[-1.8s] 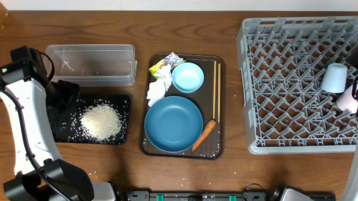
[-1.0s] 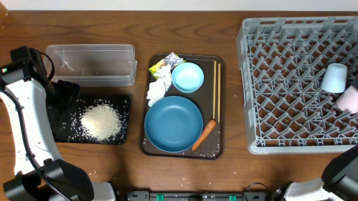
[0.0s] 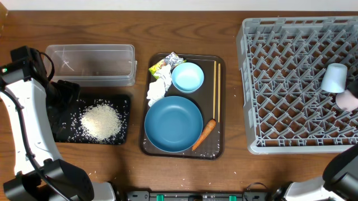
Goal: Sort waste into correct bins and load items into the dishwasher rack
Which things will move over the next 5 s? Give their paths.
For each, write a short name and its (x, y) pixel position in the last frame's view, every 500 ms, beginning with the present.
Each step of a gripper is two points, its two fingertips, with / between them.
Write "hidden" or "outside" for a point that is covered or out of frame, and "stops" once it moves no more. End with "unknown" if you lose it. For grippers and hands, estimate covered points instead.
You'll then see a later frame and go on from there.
robot's right gripper: outside (345, 47)/(351, 52) (334, 58)/(338, 61) (337, 63)/(341, 66) (341, 68)/(345, 70) outside (342, 66)/(344, 68) (341, 69)/(341, 69) (344, 75)/(344, 75) (346, 59)/(346, 59) (342, 64)/(342, 64)

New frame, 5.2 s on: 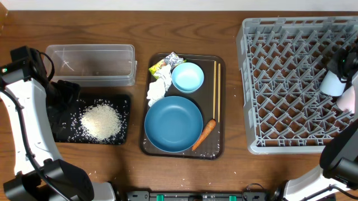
robot's right gripper: (342, 68)/(342, 68) (349, 81)/(349, 81) outside outside outside outside outside outside outside outside outside

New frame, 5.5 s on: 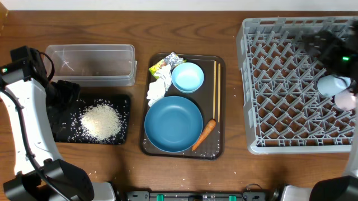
robot's right gripper: (297, 39)/(317, 53) (222, 57)/(247, 58) (237, 63)/(267, 65) (268, 63)/(298, 70) (226, 65)/(250, 68) (199, 68)/(220, 68) (199, 82)/(213, 83) (203, 90)/(215, 92) (205, 91)/(216, 92) (206, 90)/(217, 92) (211, 92)/(212, 92)

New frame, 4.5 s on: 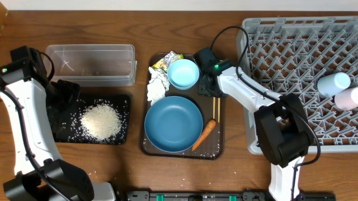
wooden chopstick: (219, 93) (219, 93) (224, 88) (255, 49) (261, 55) (255, 74) stops
wooden chopstick: (214, 90) (215, 90) (215, 90) (212, 85) (208, 86) (209, 88) (209, 88) (209, 88) (209, 88) (210, 88) (224, 69)
robot's right gripper: (206, 90)/(217, 92) (210, 92)/(213, 92) (220, 91)/(220, 91) (261, 51)/(261, 51) (260, 60)/(260, 60) (245, 69)/(269, 71) (221, 68)/(238, 72) (206, 84)/(217, 87) (206, 85)/(215, 89) (210, 89)/(210, 89) (224, 67)/(224, 67)

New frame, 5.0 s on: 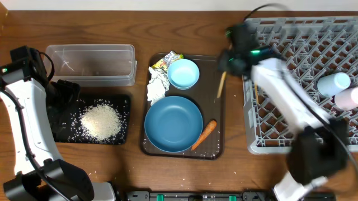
wooden chopstick: (225, 68) (260, 45) (252, 68) (256, 79) stops
dark blue plate: (173, 124) (173, 124) (173, 124) (173, 124) (173, 124) (173, 124) (173, 124) (172, 126) (168, 121) (179, 98) (234, 52)
robot's right gripper: (227, 63)/(227, 63) (262, 46)/(262, 46) (245, 57)/(266, 56) (234, 58)/(257, 56) (177, 91)/(198, 80) (141, 135)/(158, 117) (143, 147)/(154, 135) (149, 145)/(152, 142) (148, 139)/(148, 139) (152, 118)/(152, 118) (232, 51)/(232, 51)

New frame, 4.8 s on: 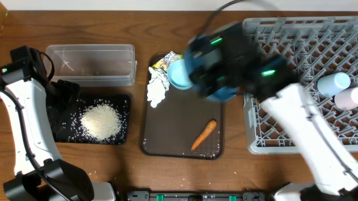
dark blue plate: (215, 68) (262, 28) (276, 17) (288, 20) (294, 31) (300, 42) (305, 54) (305, 58) stops
robot's right gripper: (193, 77)/(193, 77) (265, 26)/(265, 26) (275, 20)/(275, 20) (292, 22)/(292, 22) (291, 26)/(291, 26) (310, 27)/(310, 30) (329, 19)/(340, 32) (342, 22)/outside (240, 45)/(267, 44) (189, 83)/(216, 85) (171, 83)/(198, 83)

